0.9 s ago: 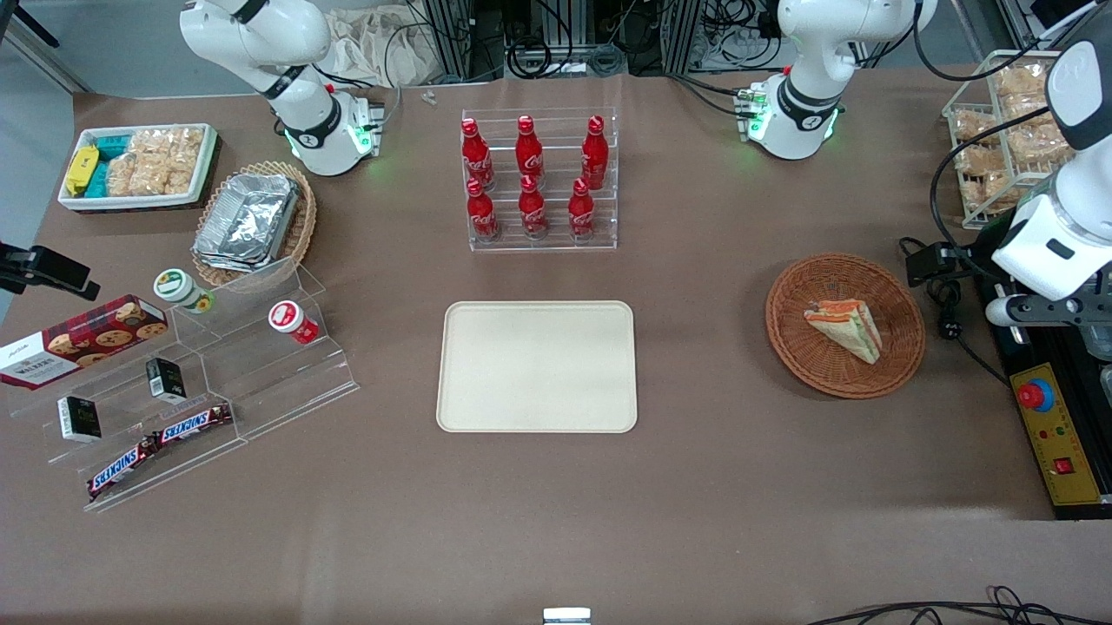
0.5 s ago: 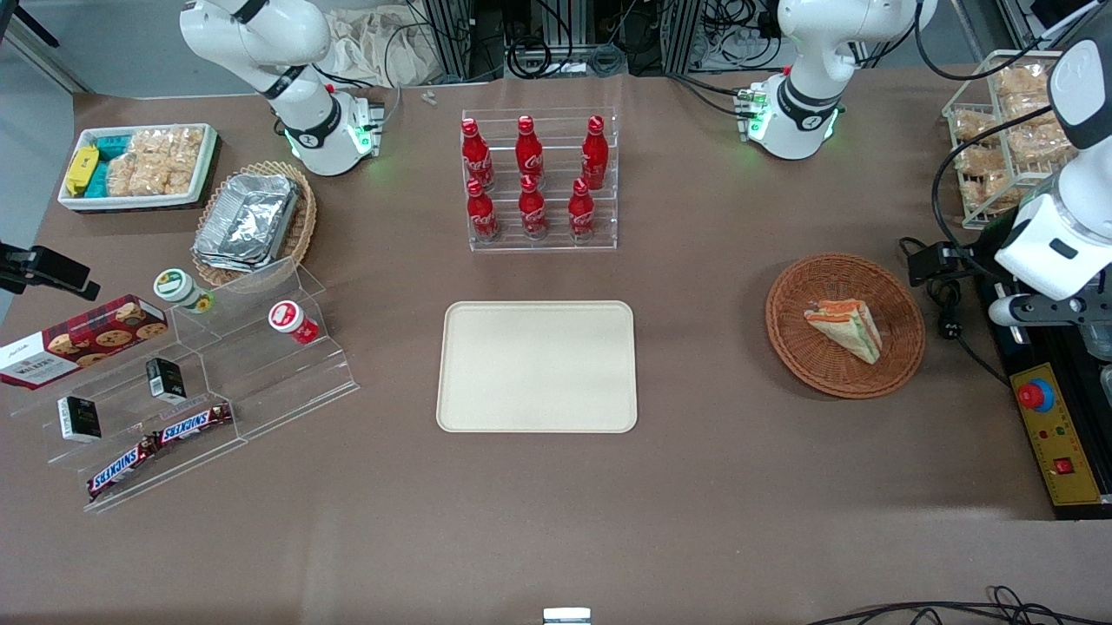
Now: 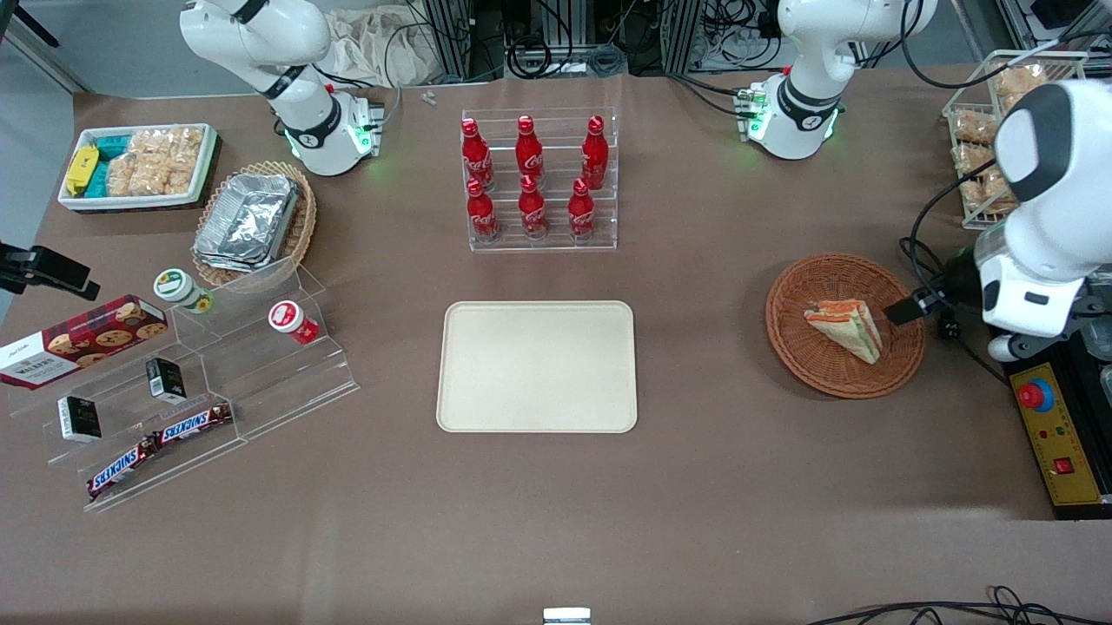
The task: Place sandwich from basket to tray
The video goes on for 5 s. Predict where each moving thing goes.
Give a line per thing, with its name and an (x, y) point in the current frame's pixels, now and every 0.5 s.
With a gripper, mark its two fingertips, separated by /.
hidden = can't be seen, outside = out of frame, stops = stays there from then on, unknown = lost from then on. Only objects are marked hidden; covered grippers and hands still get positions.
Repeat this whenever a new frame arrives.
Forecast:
wrapped triangular sandwich: (846, 326) (846, 326) (846, 326) (846, 326) (846, 326) (846, 326) (846, 326) (869, 322) (786, 343) (649, 370) (607, 373)
gripper: (895, 326)/(944, 298) (866, 347)/(885, 305) (865, 350)/(874, 305) (876, 346)/(879, 300) (868, 343)/(871, 298) (859, 344)/(862, 302) (845, 334)/(849, 317) (880, 321)/(885, 311) (813, 338)/(822, 331) (613, 355)/(624, 352) (602, 365)/(611, 363)

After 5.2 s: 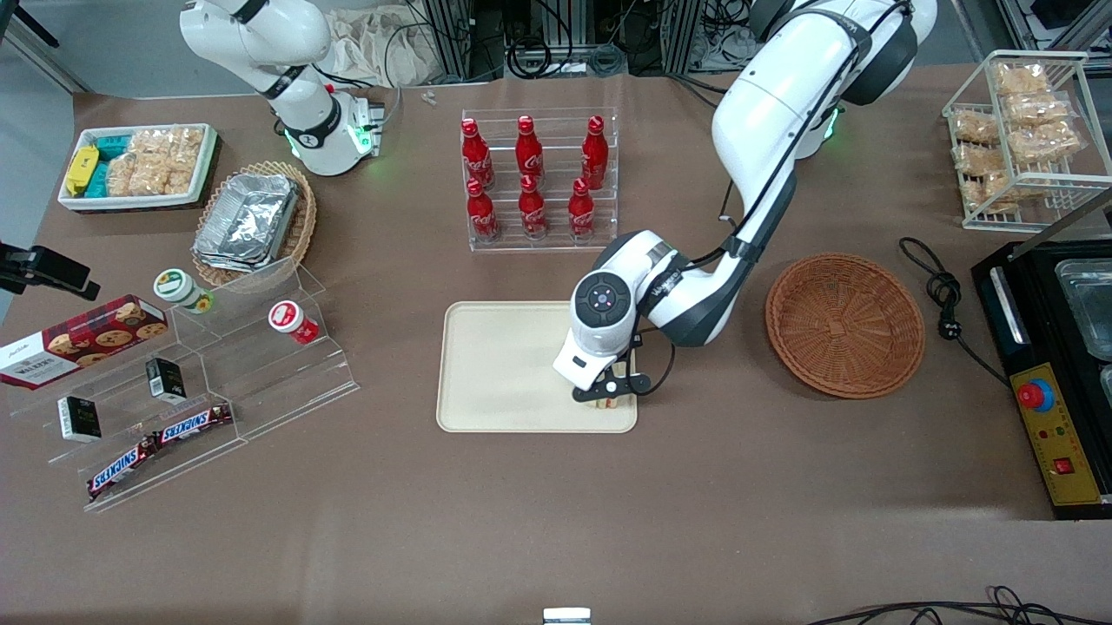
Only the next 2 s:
gripper: (597, 361)/(609, 359) (585, 373)/(628, 365) (665, 382)/(720, 361) (812, 314)/(870, 298) (867, 275)/(931, 268)

